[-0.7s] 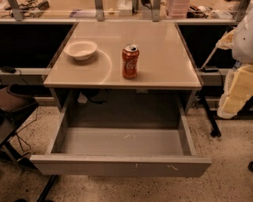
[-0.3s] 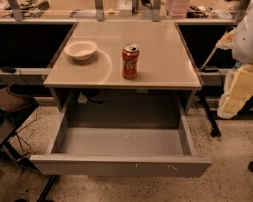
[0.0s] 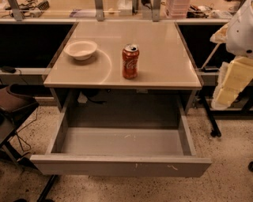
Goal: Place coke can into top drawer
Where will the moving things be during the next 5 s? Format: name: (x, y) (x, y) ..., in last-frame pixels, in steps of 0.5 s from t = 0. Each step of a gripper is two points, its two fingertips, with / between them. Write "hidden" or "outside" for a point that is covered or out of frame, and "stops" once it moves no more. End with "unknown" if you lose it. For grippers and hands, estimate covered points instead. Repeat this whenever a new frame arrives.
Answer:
robot gripper: (218, 106)/(211, 39) (202, 80)/(200, 22) (190, 69)/(189, 18) (180, 66)/(178, 20) (164, 55)/(162, 14) (145, 40)/(145, 4) (136, 44)/(137, 12) (133, 57)/(135, 29) (130, 70)/(132, 46) (128, 70)/(130, 49) (124, 66)/(128, 54)

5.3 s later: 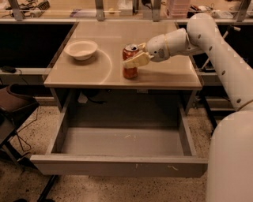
red coke can: (130, 62) (141, 56) (154, 52) (149, 77) (129, 108) (134, 114) (138, 121) (144, 126) (150, 131) stops
robot gripper: (124, 64)/(128, 55) (133, 60)/(138, 48) (144, 57)/(151, 41) (138, 82)/(146, 67) (119, 114)/(127, 100) (124, 120)/(132, 106) (129, 125)/(137, 113) (134, 131)/(142, 119) (142, 135)/(149, 124) stops

